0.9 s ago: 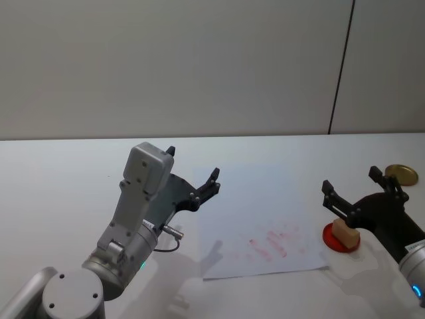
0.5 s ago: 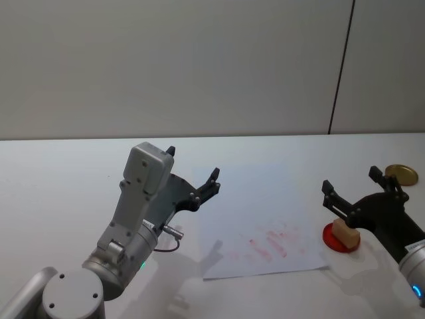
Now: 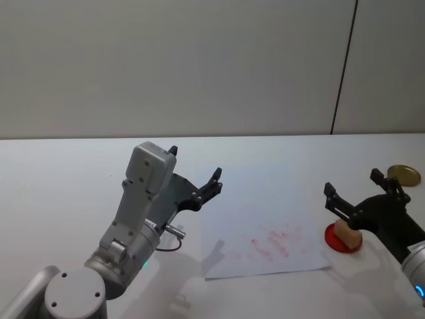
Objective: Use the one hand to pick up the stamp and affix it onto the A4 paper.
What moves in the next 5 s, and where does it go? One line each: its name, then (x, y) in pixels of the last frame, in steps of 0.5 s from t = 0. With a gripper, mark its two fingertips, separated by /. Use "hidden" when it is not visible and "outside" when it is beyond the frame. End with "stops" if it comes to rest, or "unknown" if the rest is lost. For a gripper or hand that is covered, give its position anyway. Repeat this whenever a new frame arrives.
wooden block stamp: (348, 233) (348, 233) (348, 233) (348, 233) (342, 229) (327, 218) (311, 207) (290, 201) (264, 204) (253, 211) (243, 219)
robot's right gripper: (326, 190)/(369, 176) (324, 211)/(363, 195) (327, 231)/(363, 214) (332, 237)/(359, 223) (339, 237)/(350, 232) (344, 225)/(352, 221) (322, 208)/(330, 204) (288, 205)/(295, 200) (260, 208)/(267, 203) (245, 213)/(252, 208) (241, 222)/(247, 217)

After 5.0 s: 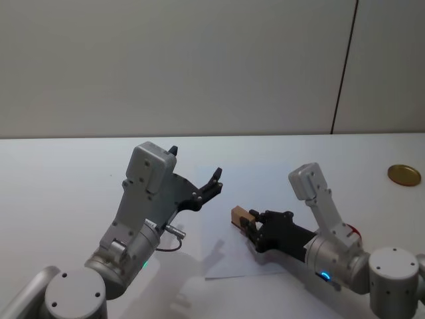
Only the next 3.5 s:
wooden block stamp: (243, 219) (242, 221) (244, 219) (265, 187) (299, 196) (327, 209) (341, 223) (346, 233)
robot's right gripper: (241, 222)/(247, 217) (241, 228)/(247, 223) (243, 224)/(249, 219) (265, 191)/(272, 187) (302, 196)/(309, 191) (331, 216)/(339, 211) (342, 229)/(349, 225) (342, 238)/(355, 230)

